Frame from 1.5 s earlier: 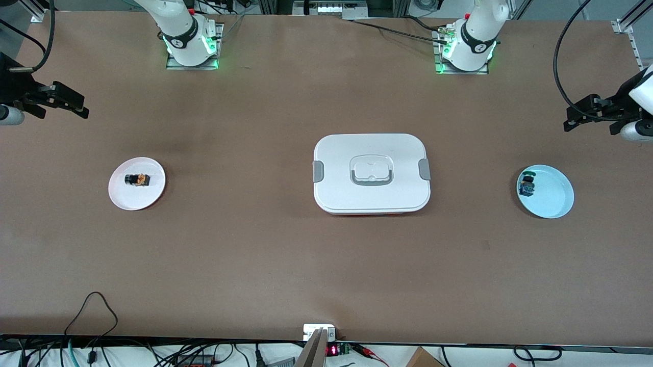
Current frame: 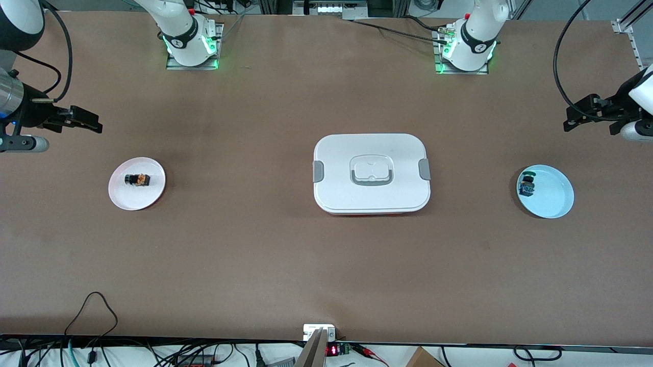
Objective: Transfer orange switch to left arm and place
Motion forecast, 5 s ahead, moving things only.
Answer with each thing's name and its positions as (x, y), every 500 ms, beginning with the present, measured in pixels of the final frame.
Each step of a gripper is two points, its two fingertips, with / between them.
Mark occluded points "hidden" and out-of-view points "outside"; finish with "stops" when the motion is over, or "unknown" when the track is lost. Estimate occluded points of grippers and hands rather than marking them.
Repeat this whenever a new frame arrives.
robot's right gripper: (62, 129)/(99, 130) (71, 147)/(106, 148) (85, 166)/(118, 166) (103, 172)/(134, 173) (114, 179)/(143, 179) (115, 177)/(143, 175) (117, 178)/(144, 174) (120, 180)/(146, 176) (121, 182)/(148, 178) (125, 183)/(151, 180) (129, 182)/(149, 180)

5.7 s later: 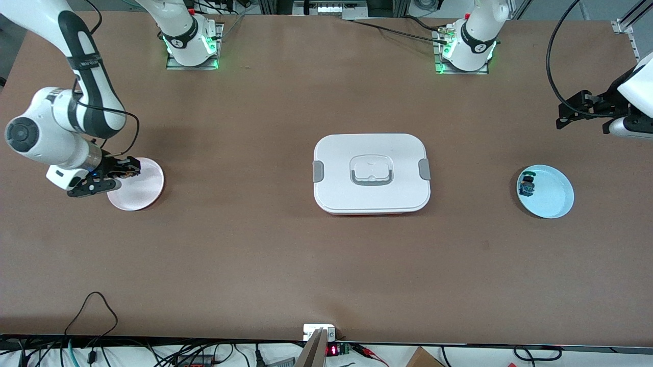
orange and black switch: (128, 169) (134, 160) (145, 150) (200, 121) (245, 109) (295, 110) (346, 113) (370, 103) (374, 100) stops
robot's left gripper: (559, 125)/(602, 130) (558, 125)/(601, 130) (558, 125)/(601, 129) (557, 124)/(600, 129) (563, 122)/(607, 128) (533, 99)/(550, 110) (521, 102)/(509, 110) (449, 99)/(446, 111) (421, 106)/(417, 119) (391, 99)/(387, 115) (374, 91)/(372, 107)
robot's right gripper: (116, 176)/(137, 172) (111, 179)/(134, 169) (138, 163)/(161, 147) (199, 139)/(216, 113) (250, 126)/(256, 91) (304, 139)/(302, 105) (353, 131)/(354, 97) (379, 120)/(380, 87) (382, 117)/(384, 84) stops

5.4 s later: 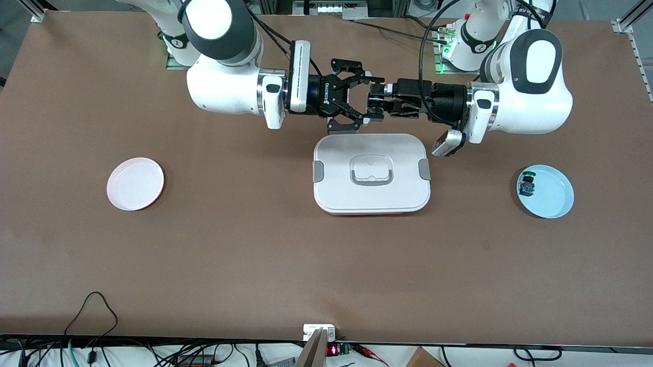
orange and black switch: (374, 100) (374, 100) (376, 100) (403, 106) (451, 116) (527, 130) (569, 155) (565, 176) (558, 189) (558, 194) (559, 195)
robot's left gripper: (371, 90)/(370, 105) (374, 91)/(373, 104) (372, 92)/(371, 99) (383, 95)/(381, 102) (433, 108)/(434, 114) (526, 126)/(535, 129) (571, 154)/(584, 155) (560, 173)/(573, 175) (553, 187)/(566, 190) (554, 191)/(568, 194) (564, 202)/(596, 210)
robot's right gripper: (383, 116)/(384, 83) (383, 116)/(384, 83) (384, 115)/(385, 83) (380, 120)/(382, 77) (367, 130)/(371, 86) (333, 144)/(341, 99) (276, 154)/(281, 109) (227, 163)/(228, 120) (197, 171)/(203, 134) (170, 169)/(187, 144) (136, 165)/(163, 152)

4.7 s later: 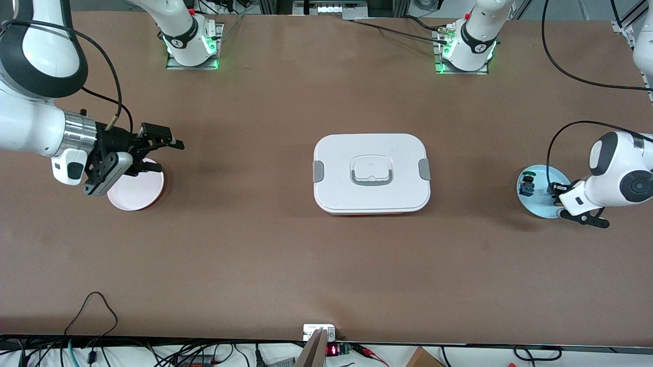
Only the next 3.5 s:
robot's left gripper: (553, 192)/(574, 197) (572, 204)/(605, 215) (577, 203)/(614, 219) (567, 175)/(604, 188) (565, 157)/(604, 163) (570, 128)/(608, 125) (561, 126)/(599, 122) (560, 126)/(599, 122)
robot's right gripper: (161, 168)/(181, 147) (123, 159)/(154, 150) (76, 154)/(116, 147) (50, 149)/(91, 148) (47, 141)/(88, 141) (49, 139)/(89, 140) (47, 132)/(88, 133) (46, 132)/(87, 133)

